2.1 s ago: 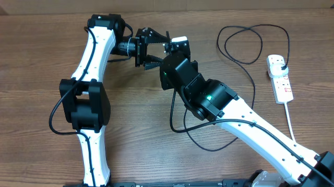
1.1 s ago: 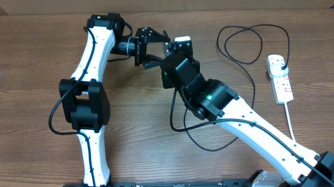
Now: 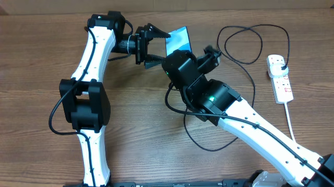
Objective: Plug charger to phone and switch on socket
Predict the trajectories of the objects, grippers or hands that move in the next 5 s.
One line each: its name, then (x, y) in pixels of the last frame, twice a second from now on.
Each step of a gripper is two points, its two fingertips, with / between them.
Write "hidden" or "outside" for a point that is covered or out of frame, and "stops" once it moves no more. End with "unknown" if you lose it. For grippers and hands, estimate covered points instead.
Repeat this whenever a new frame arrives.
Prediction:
blue-screen smartphone: (180, 52) (177, 64) (176, 63) (180, 61) (178, 61) (177, 61) (177, 59) (177, 58) (176, 58) (173, 54) (159, 50)
robot's left gripper: (169, 58)/(170, 36) (169, 53)/(170, 38) (173, 53)/(175, 42) (174, 52)/(175, 41) (174, 51)/(175, 40) (174, 50)/(175, 41) (174, 48)/(175, 43) (174, 48)/(175, 43) (174, 46)/(175, 45) (173, 47)/(173, 46) (150, 49)/(151, 49)
robot's right gripper: (178, 55)/(178, 55) (176, 61)/(176, 62) (176, 60)/(176, 60) (178, 58)/(178, 58) (177, 59)/(177, 59) (176, 58)/(176, 58) (176, 57)/(176, 57) (176, 56)/(176, 56) (175, 50)/(175, 59) (173, 40)/(184, 65) (229, 65)/(252, 84)

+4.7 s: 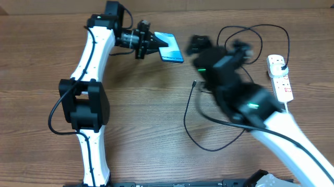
blue-screen smartphone: (169, 47) (153, 51) (139, 52) (135, 51) stops
robot's left gripper: (165, 45)/(165, 45) (150, 51)/(150, 51) (134, 50)/(134, 50) stops
robot's right gripper: (198, 42)/(214, 65) (222, 76)/(245, 92) (195, 92)/(214, 100) (194, 82)/(213, 87) (196, 85)/(208, 88) (193, 86)/(202, 89) (193, 87)/(201, 89) (193, 90)/(201, 91) (193, 89)/(199, 90) (194, 89)/(198, 90) (194, 89)/(196, 90)

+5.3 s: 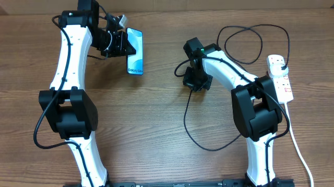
blue-screen smartphone: (135, 51) (141, 42) (147, 32) (153, 27) (159, 30) stops
robot's left gripper: (134, 51)/(134, 51) (145, 39)/(145, 39) (151, 28)/(151, 28) (152, 28)/(152, 28) (159, 31)/(159, 31) stops
robot's right gripper: (195, 89)/(195, 89) (187, 84)/(187, 84) (173, 66)/(173, 66) (166, 72)/(166, 72) stops

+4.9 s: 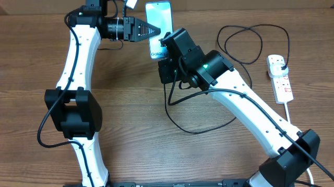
blue-screen smartphone: (160, 30) (161, 32) (162, 33) (163, 40) (164, 54) (165, 68) (166, 78) stops
black charger cable plug: (161, 62) (162, 64) (163, 65) (164, 70) (165, 81) (166, 92) (166, 100) stops
robot's left gripper: (161, 32)/(161, 32) (162, 33)/(162, 33) (162, 34)/(162, 34) (158, 41)/(158, 41) (169, 65)/(169, 65) (164, 71)/(164, 71) (157, 79)/(167, 75) (139, 74)/(158, 69) (97, 29)/(125, 26) (98, 33)/(125, 30) (98, 33)/(124, 30)
robot's right gripper: (166, 70)/(166, 70) (168, 70)/(168, 70) (167, 70)/(167, 70) (158, 76)/(185, 71) (203, 71)/(231, 76) (216, 70)/(243, 79) (217, 70)/(245, 79) (258, 64)/(282, 79) (297, 67)/(322, 84) (299, 75)/(322, 89) (291, 77)/(313, 90)

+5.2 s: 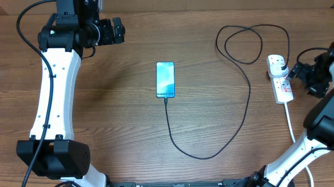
robot's right gripper: (289, 80)/(310, 93) (289, 79)/(309, 92) (288, 79)/(309, 92) (287, 79)/(307, 93) (285, 81)/(305, 94) (290, 75)/(311, 90) (291, 75)/(312, 90) (288, 79)/(308, 94) (286, 80)/(305, 96) (306, 66)/(329, 84) (263, 73)/(292, 86)

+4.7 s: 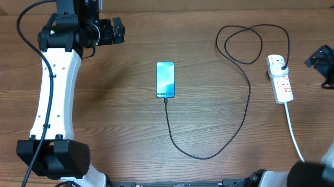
robot's left gripper: (98, 33)/(124, 30) (98, 33)/(124, 30) (98, 33)/(124, 30) (98, 33)/(124, 30) (98, 33)/(124, 30) (98, 33)/(124, 30) (98, 33)/(124, 30) (98, 33)/(124, 30) (98, 33)/(124, 30) (98, 34)/(124, 30) (90, 48)/(118, 44)
robot's right gripper: (305, 63)/(330, 83) (241, 95)/(271, 104) (234, 105)/(264, 113) (232, 96)/(260, 101) (233, 110)/(261, 106) (234, 107)/(262, 103) stops

